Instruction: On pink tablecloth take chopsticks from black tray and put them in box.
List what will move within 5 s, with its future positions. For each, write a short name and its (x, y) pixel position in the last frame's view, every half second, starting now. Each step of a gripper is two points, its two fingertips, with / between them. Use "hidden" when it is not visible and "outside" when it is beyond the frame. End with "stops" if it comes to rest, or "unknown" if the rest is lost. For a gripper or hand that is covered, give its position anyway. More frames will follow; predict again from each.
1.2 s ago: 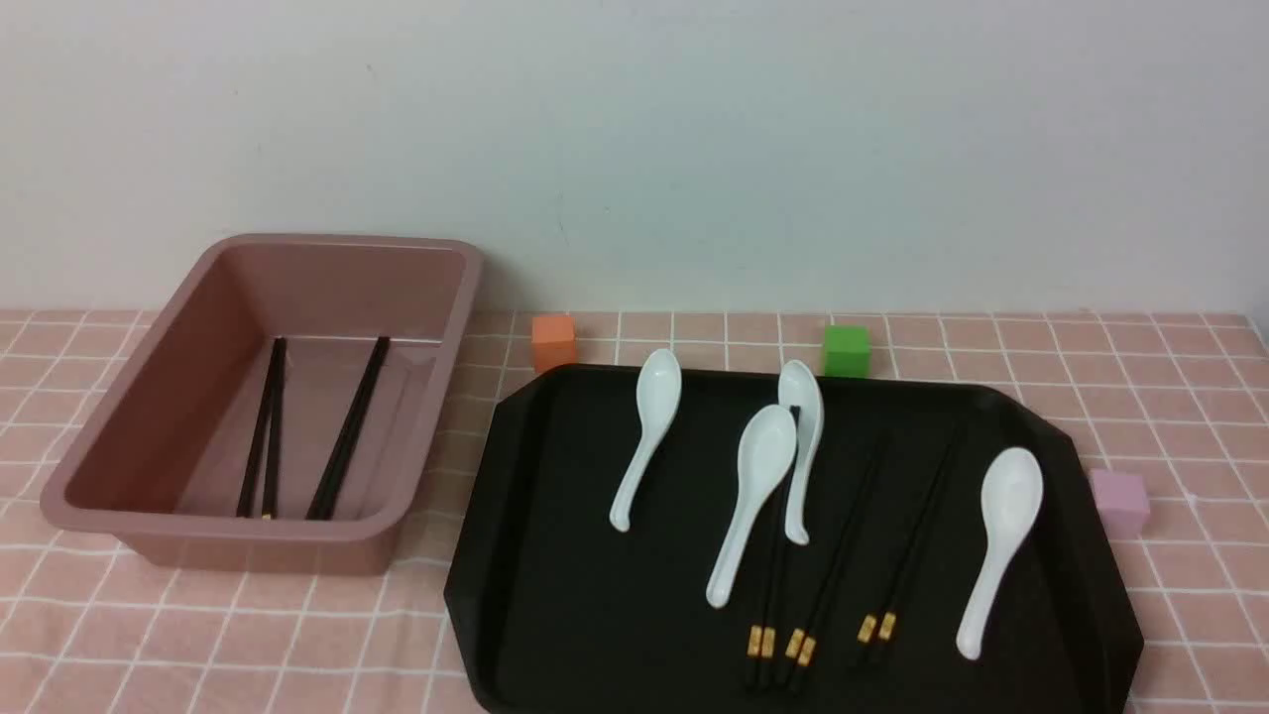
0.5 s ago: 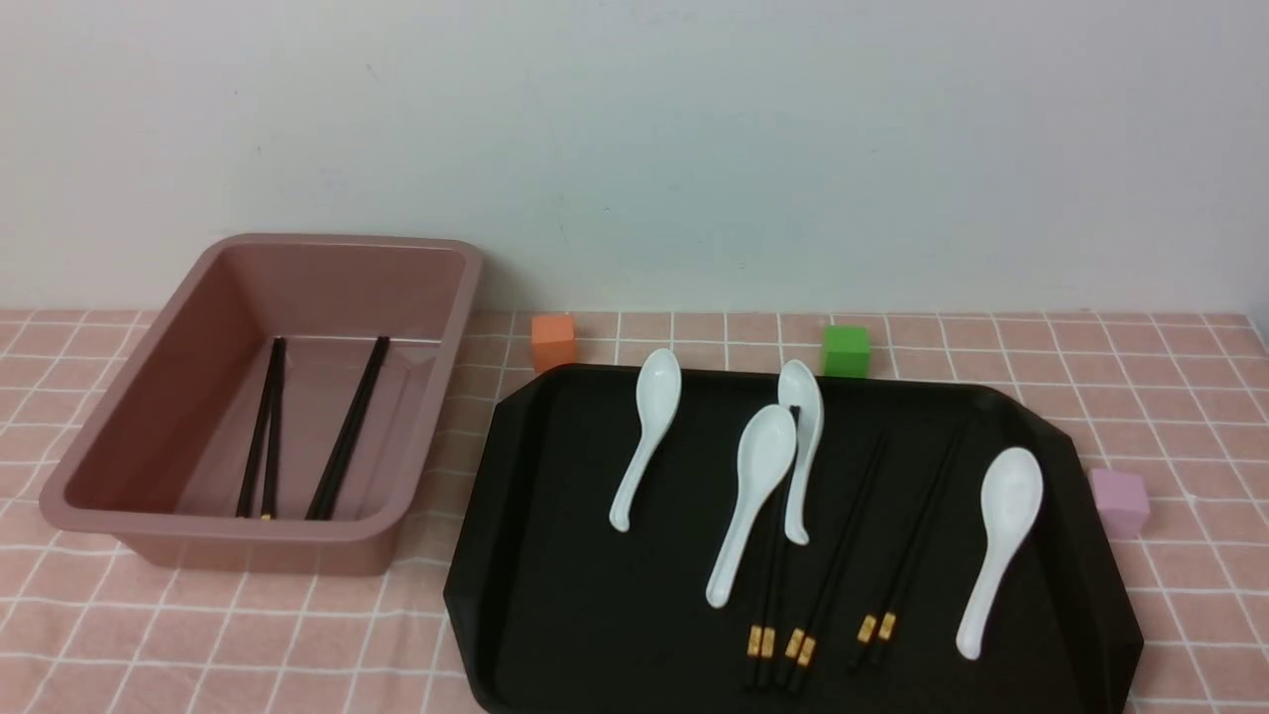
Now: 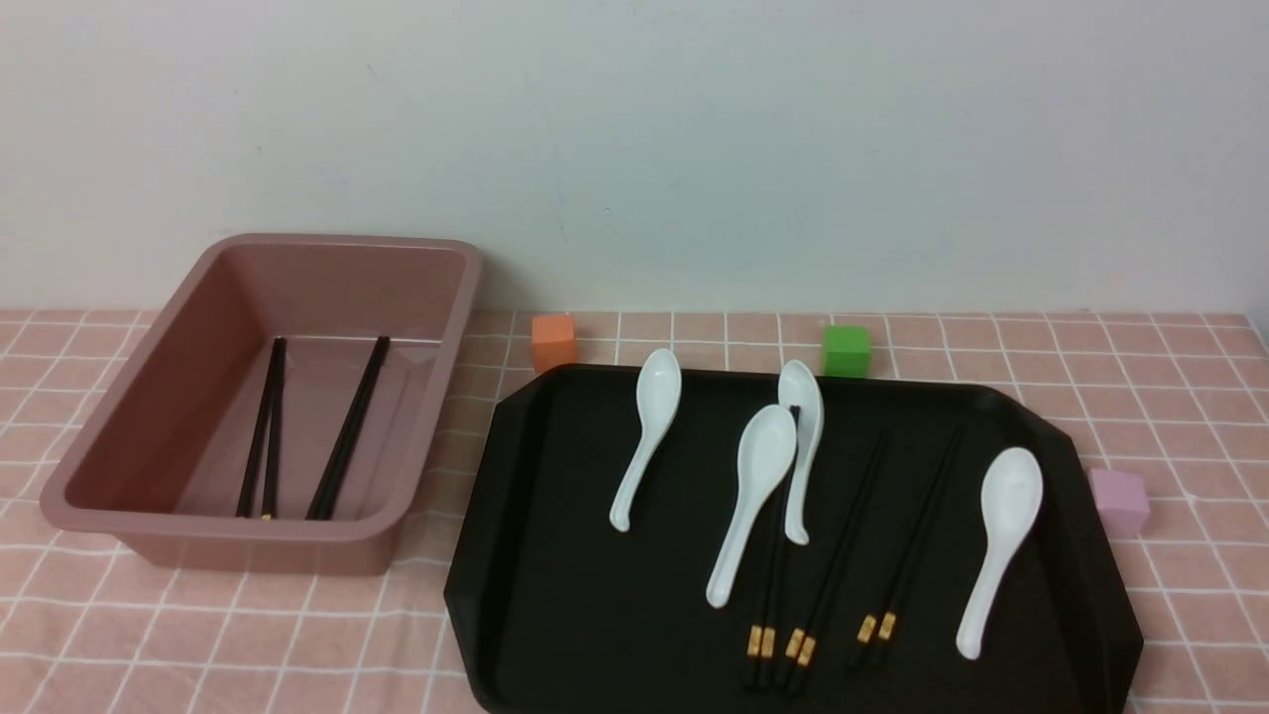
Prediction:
black chopstick pair with gold bands: (912, 543) (912, 543) (912, 543) (912, 543) (913, 544) (918, 548) (923, 553) (686, 438) (388, 294) (314, 354) (343, 434)
robot's right gripper: outside outside (1227, 682)/(1229, 682) (895, 643)/(908, 643) (859, 600)/(928, 603) (876, 610)/(923, 609) (918, 635)/(941, 632) (878, 502)/(905, 498) (377, 350)/(404, 344) (304, 391)/(344, 382) (332, 187)/(418, 157)

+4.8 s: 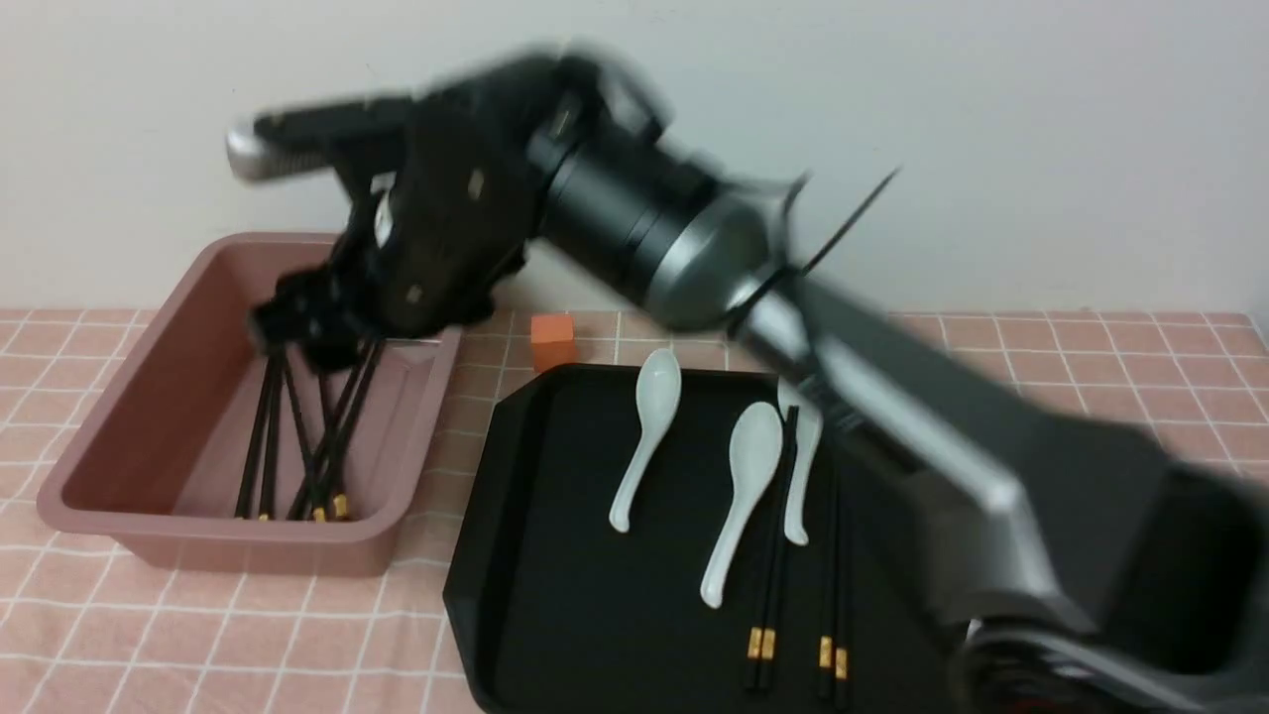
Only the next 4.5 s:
black chopstick pair with gold bands: (317, 434) (383, 432) stops
robot's right gripper: (310, 357)/(397, 329) outside (1177, 475)/(1177, 474) outside outside outside outside stops

